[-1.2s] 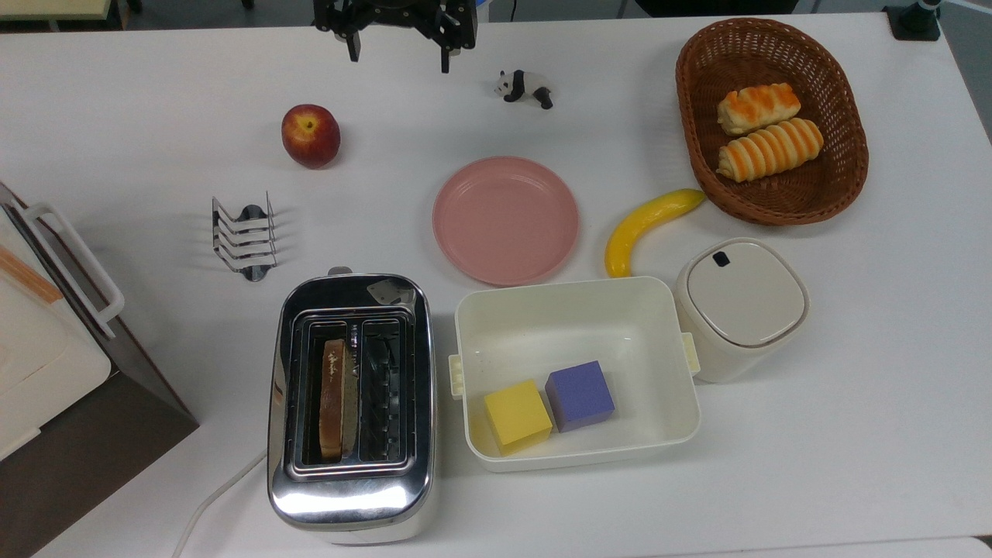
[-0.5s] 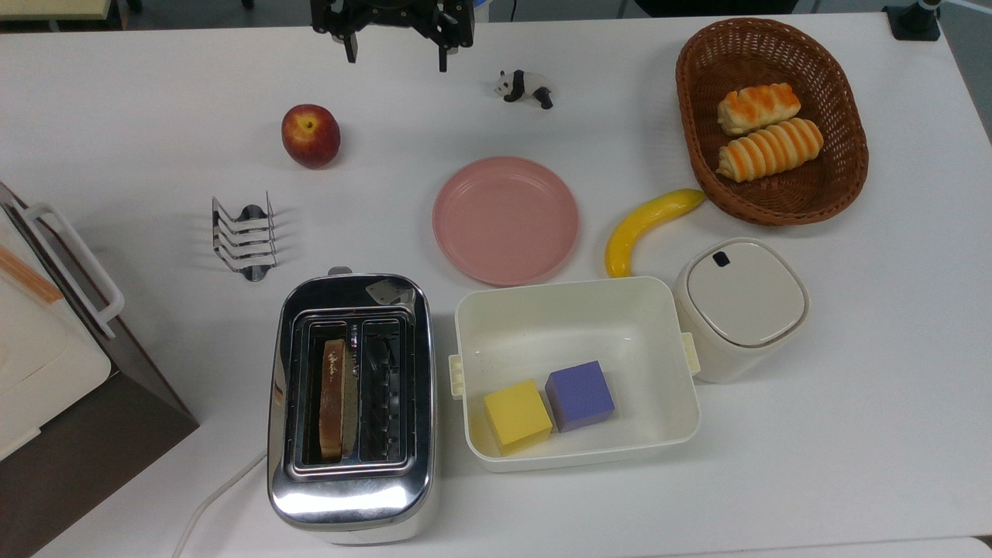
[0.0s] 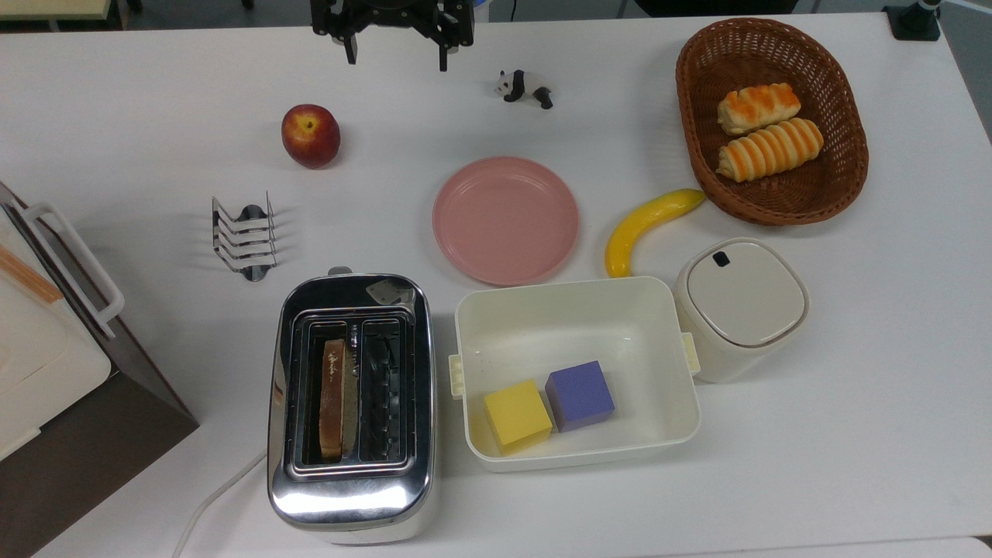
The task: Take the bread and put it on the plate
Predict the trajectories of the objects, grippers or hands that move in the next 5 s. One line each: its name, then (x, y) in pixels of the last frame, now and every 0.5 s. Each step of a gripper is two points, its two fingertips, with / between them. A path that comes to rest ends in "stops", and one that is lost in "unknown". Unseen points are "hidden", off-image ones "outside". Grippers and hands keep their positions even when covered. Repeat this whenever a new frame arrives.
slice of bread: (339, 397) (339, 397) (339, 397) (339, 397) (334, 397) (319, 376) (362, 277) (432, 175) (477, 149) (487, 181) (490, 214)
gripper: (357, 59)/(440, 66) (348, 114)/(433, 120) (309, 252)/(400, 264) (290, 338)/(379, 350) (312, 371)/(345, 375) (311, 345)/(323, 347) (334, 219)/(344, 221) (432, 138)/(442, 138) (489, 119)/(497, 118) (493, 170)/(501, 169) (506, 204)/(512, 203)

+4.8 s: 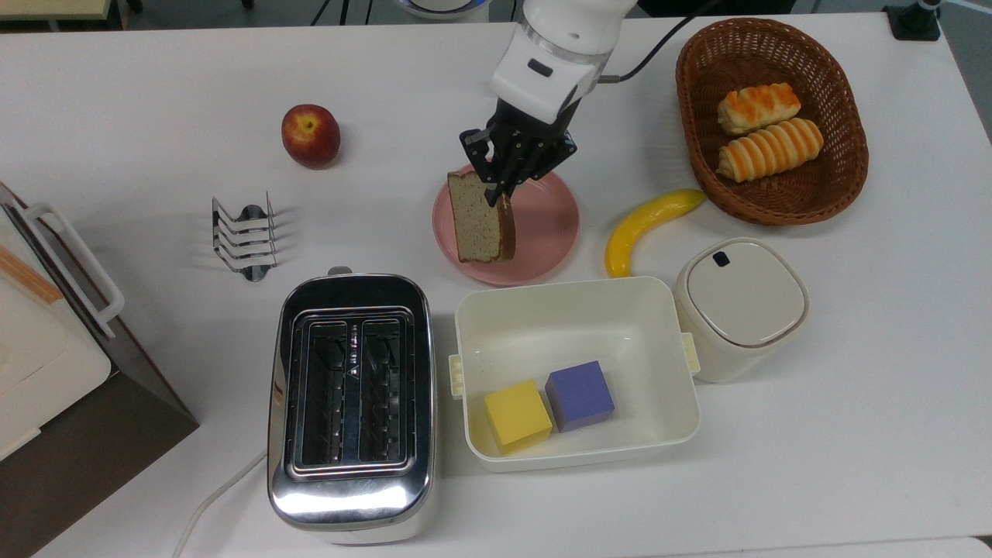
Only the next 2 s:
slice of bread: (482, 214) (501, 215) (501, 191) (484, 184) (481, 184)
gripper: (494, 202)/(500, 201) (499, 204)/(528, 202) (474, 185)/(546, 188) (457, 139)/(541, 156) (412, 104)/(495, 127)

